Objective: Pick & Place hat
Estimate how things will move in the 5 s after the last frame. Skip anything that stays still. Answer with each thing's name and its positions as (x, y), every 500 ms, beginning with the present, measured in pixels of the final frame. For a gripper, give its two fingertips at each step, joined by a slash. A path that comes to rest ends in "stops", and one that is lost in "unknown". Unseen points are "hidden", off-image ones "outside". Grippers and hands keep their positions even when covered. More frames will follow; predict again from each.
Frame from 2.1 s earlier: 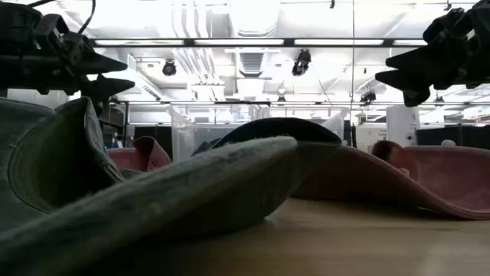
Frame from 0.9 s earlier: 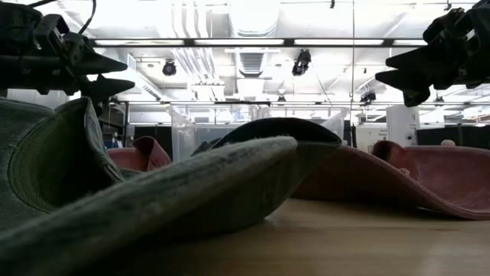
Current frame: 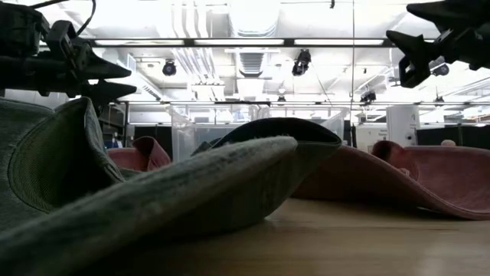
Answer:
robot's right gripper: (406, 10)/(387, 33) (416, 11)/(398, 36) (414, 43)/(405, 66) (400, 61)/(394, 80) (433, 88)/(426, 101) (437, 92)/(428, 104) (448, 94)/(432, 109) (447, 93)/(431, 110) (476, 92)/(446, 119) outside outside

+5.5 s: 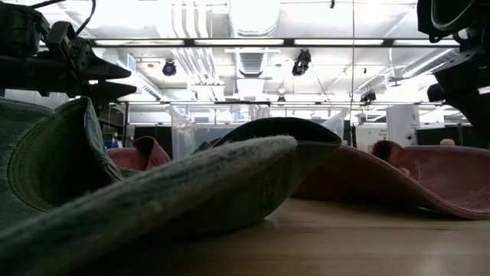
green baseball cap: hidden hidden hidden hidden hidden (439, 114) (378, 66) (317, 17) (300, 42) (294, 85) (290, 121)
robot's right gripper: outside outside outside outside outside outside outside outside (297, 48)/(297, 48) (297, 83)/(297, 83) (290, 99)/(294, 99)

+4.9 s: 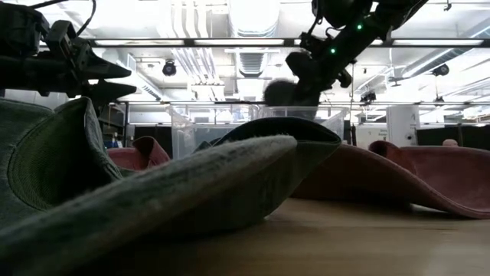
green baseball cap: (289, 119) (291, 129) (293, 139) (293, 143) stops
robot's left gripper: (130, 94)/(126, 81) (130, 95)/(126, 81) (130, 95)/(126, 81) (130, 95)/(126, 81) (127, 71)/(119, 56) (123, 44)/(112, 26) (130, 52)/(119, 34) (130, 53)/(118, 35) (127, 52)/(114, 34) (124, 52)/(111, 33) (123, 51)/(109, 32)
robot's right gripper: (292, 98)/(295, 98) (290, 88)/(295, 88) (287, 77)/(295, 79) outside outside outside outside (302, 51)/(268, 86) (240, 76)/(234, 101) (260, 127)/(254, 130) (249, 165)/(254, 155)

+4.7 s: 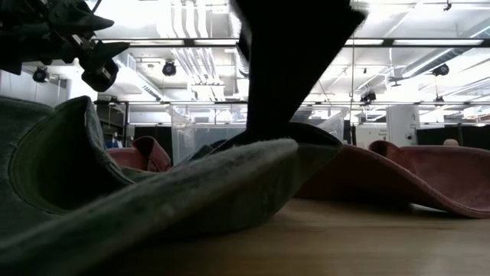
green baseball cap: (146, 186) (138, 152) (218, 71) (329, 19) (298, 21) (281, 39) (283, 62) (292, 82) (298, 95) (299, 106) (303, 116)
robot's right gripper: (253, 151)/(252, 144) (249, 153)/(249, 153) outside outside outside (285, 5)/(285, 5) (281, 24)/(281, 24) (282, 63)/(282, 63) (282, 86)/(282, 86) (286, 103)/(286, 103) (295, 117)/(298, 117)

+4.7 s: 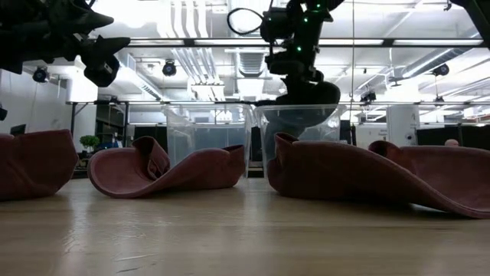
green baseball cap: (289, 145) (295, 146) (301, 147) (302, 148) (302, 148) (307, 149) (313, 151) stops
green baseball cap: (299, 111) (305, 118) (311, 126) (311, 130) (310, 127) (315, 131) (320, 134) stops
clear plastic bin: (300, 143) (305, 143) (310, 143) (311, 143) (311, 143) (316, 142) (322, 142) stops
robot's right gripper: (290, 110)/(291, 110) (300, 122)/(303, 121) (312, 130)/(314, 129) (315, 133)/(317, 132) (305, 119)/(308, 119) (301, 93)/(305, 96) (307, 128)/(308, 129) (320, 141)/(320, 141) (317, 122)/(317, 122) (308, 49)/(308, 49) (351, 15)/(351, 15)

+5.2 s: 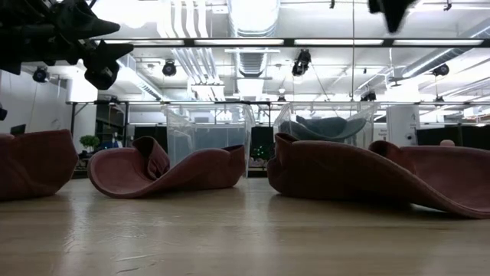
red baseball cap: (387, 176) (387, 176) (387, 176) (387, 176) (387, 176) (387, 177) (352, 123) (278, 43) (251, 29) (244, 19) (246, 20)
robot's left gripper: (129, 54)/(117, 37) (129, 53)/(116, 37) (129, 54)/(116, 37) (129, 54)/(116, 38) (129, 54)/(116, 37) (129, 54)/(116, 37) (129, 56)/(118, 37) (131, 44)/(121, 23) (141, 37)/(133, 18) (169, 23)/(164, 5) (194, 21)/(192, 5)
robot's right gripper: (391, 33)/(391, 33) (437, 77)/(437, 78) (435, 96)/(443, 100) (418, 136)/(430, 144) (400, 157)/(416, 166) (399, 168)/(402, 169) (358, 107)/(359, 107) (292, 7)/(292, 7) (279, 14)/(279, 15) (269, 4)/(269, 4) (273, 5)/(273, 6)

